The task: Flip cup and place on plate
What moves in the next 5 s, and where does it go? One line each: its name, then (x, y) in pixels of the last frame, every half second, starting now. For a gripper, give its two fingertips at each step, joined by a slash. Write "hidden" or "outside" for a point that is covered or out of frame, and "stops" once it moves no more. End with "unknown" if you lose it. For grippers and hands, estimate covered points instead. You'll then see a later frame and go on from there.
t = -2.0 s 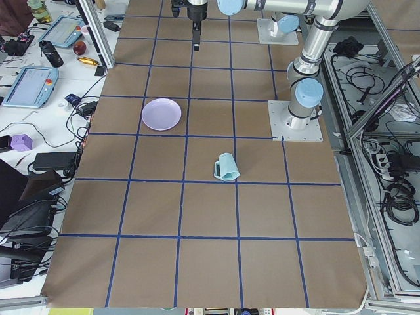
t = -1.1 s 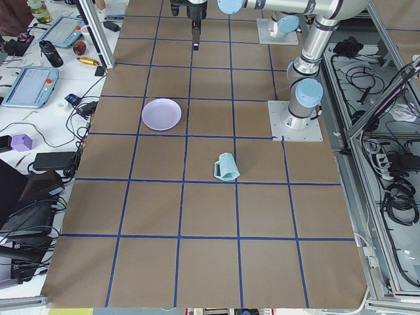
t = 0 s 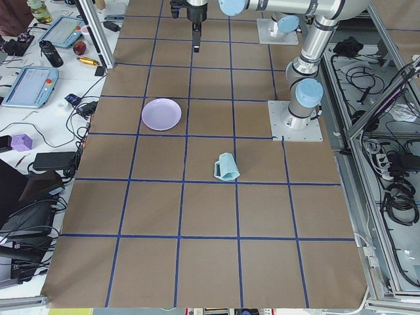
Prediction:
black two-finger gripper: (196, 53)/(196, 49) (201, 72)/(200, 68) (208, 96)/(207, 91) (216, 121)/(215, 116) (224, 142)/(222, 136) (232, 162)/(230, 156) (232, 178)/(231, 171) (229, 191)/(228, 184) (229, 177)/(228, 176) (229, 160)/(229, 165) (229, 161)/(229, 166)

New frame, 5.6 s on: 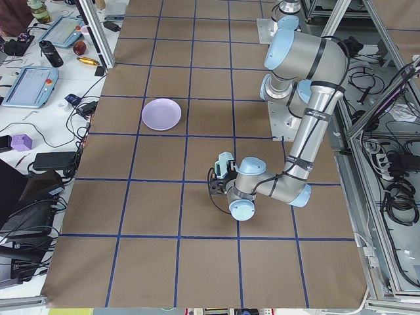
mint green faceted cup: (226, 166) (217, 157) (208, 147) (200, 138) (185, 124) (170, 110) (163, 107) stops
black two-finger gripper: (230, 162)/(230, 166) (220, 154)/(220, 158) (211, 145)/(210, 149) (201, 137)/(200, 140) (186, 124)/(185, 124) (170, 111)/(170, 108) (163, 107)/(163, 103) (161, 109)/(161, 105) (159, 110)/(160, 105) (159, 106)/(160, 101) (159, 102)/(160, 98)

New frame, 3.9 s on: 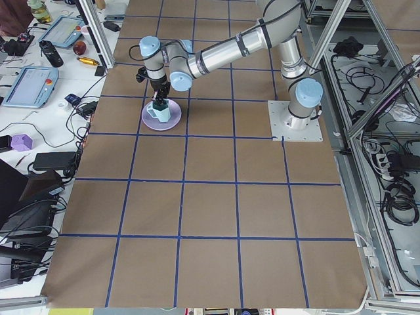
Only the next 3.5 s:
black two-finger gripper: (159, 110)/(159, 106) (159, 107)/(160, 102) (159, 103)/(160, 98) (166, 93)/(166, 88) (179, 76)/(179, 71) (191, 59)/(191, 55) (198, 52)/(198, 48) (201, 51)/(201, 47)

